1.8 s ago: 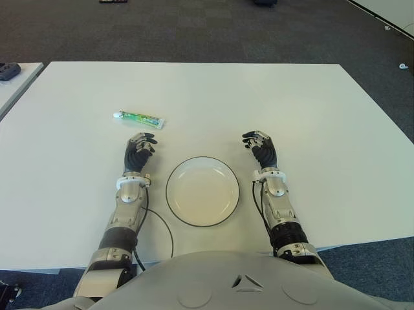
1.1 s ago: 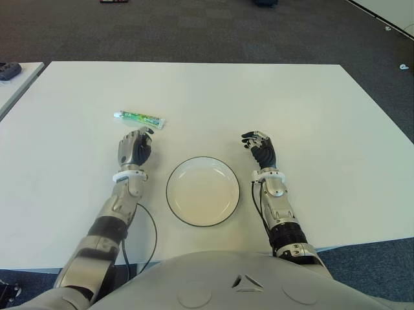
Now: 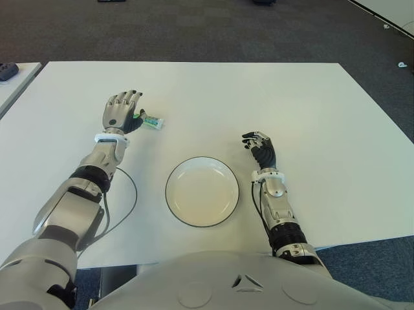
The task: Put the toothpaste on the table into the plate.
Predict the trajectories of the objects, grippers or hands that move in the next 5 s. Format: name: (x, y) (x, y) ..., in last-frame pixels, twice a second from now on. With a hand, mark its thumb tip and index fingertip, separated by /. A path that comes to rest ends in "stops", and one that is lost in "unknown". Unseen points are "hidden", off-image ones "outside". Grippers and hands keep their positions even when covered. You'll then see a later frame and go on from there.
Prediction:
green toothpaste tube: (139, 119) (139, 119) (139, 119) (139, 119) (134, 119) (125, 118) (120, 118) stops
left robot hand: (142, 110)/(142, 94) (145, 117)/(144, 98) (144, 130)/(146, 111) (141, 138)/(146, 120) (136, 139)/(141, 121) (130, 138)/(133, 121) (129, 134)/(131, 117) (135, 124)/(133, 107) (139, 113)/(136, 98) (144, 111)/(144, 98) (139, 113)/(136, 102)

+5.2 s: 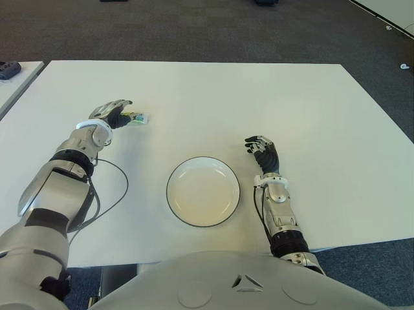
green toothpaste tube: (121, 118) (121, 118) (121, 118) (121, 118) (122, 118) (124, 118) (126, 119) (137, 121) (154, 124) (171, 138) (175, 160)
left robot hand: (136, 114)/(132, 103) (131, 117)/(126, 103) (126, 119)/(122, 104) (124, 124)/(120, 109) (127, 126)/(123, 112) (129, 127)/(125, 113) (131, 128)/(128, 115) (139, 128)/(138, 117) (152, 127)/(155, 119) (163, 135)/(172, 129) (165, 158)/(174, 154)

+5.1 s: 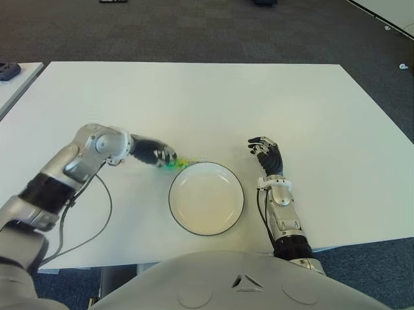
green toothpaste tube: (175, 164) (165, 192) (163, 204) (162, 215) stops
left robot hand: (166, 163)/(175, 160) (165, 169)/(176, 164) (169, 149)/(183, 141) (173, 129)/(190, 118) (175, 131)/(189, 116) (174, 139)/(188, 122) (172, 146)/(187, 128) (163, 155)/(179, 134) (152, 169)/(169, 144) (143, 179)/(162, 153) (137, 193)/(157, 169)

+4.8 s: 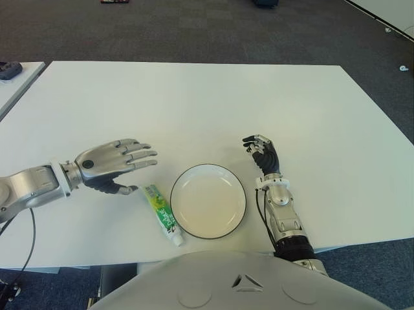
white plate with dark rim: (208, 201) (208, 201) (208, 201) (208, 201) (208, 201) (212, 202) (216, 202) (218, 203) stops
left robot hand: (138, 187)/(157, 162) (137, 205)/(157, 183) (140, 214)/(160, 193) (148, 216)/(166, 193) (156, 212)/(171, 190) (167, 205)/(176, 186) (169, 201)/(176, 185) (165, 199)/(175, 187) (157, 196)/(170, 186) (153, 171)/(166, 161) (148, 160)/(163, 146)
right robot hand: (247, 150)/(243, 140) (248, 150)/(243, 140) (248, 150)/(243, 139) (249, 151)/(244, 140) (250, 152)/(245, 142) (251, 154)/(247, 143) stops

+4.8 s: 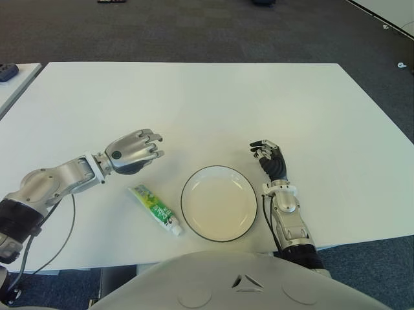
green toothpaste tube: (157, 209) (157, 209) (157, 209) (157, 209) (157, 209) (157, 209) (157, 209) (157, 209) (157, 209) (157, 209) (159, 201)
left robot hand: (150, 163)/(164, 153) (145, 157)/(161, 136) (141, 154)/(159, 125) (143, 164)/(161, 135) (146, 174)/(163, 146) (146, 189)/(165, 163) (145, 206)/(168, 183) (144, 210)/(166, 190) (144, 213)/(166, 193) (146, 214)/(167, 193) (153, 205)/(171, 188)

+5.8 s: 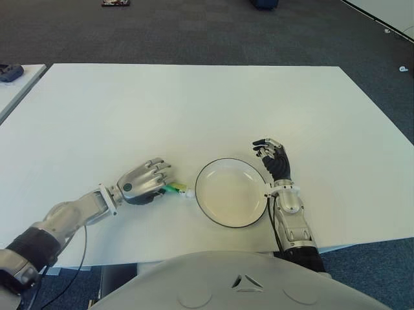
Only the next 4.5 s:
green toothpaste tube: (164, 185) (162, 182) (160, 180) (156, 178) (153, 178) (151, 168) (160, 148) (177, 130) (200, 132) (217, 141)
left robot hand: (164, 192)/(175, 180) (162, 190)/(174, 177) (159, 188)/(172, 175) (157, 185)/(170, 173) (156, 184)/(169, 172) (154, 174)/(168, 162) (163, 154)/(175, 141) (180, 137)/(191, 122) (203, 140)/(215, 125) (218, 149)/(232, 134)
right robot hand: (257, 154)/(252, 143) (257, 155)/(252, 144) (257, 155)/(252, 144) (257, 155)/(252, 144) (257, 155)/(252, 144) (257, 155)/(252, 144) (256, 154)/(252, 143) (255, 153)/(250, 143) (251, 152)/(246, 142) (248, 153)/(243, 143)

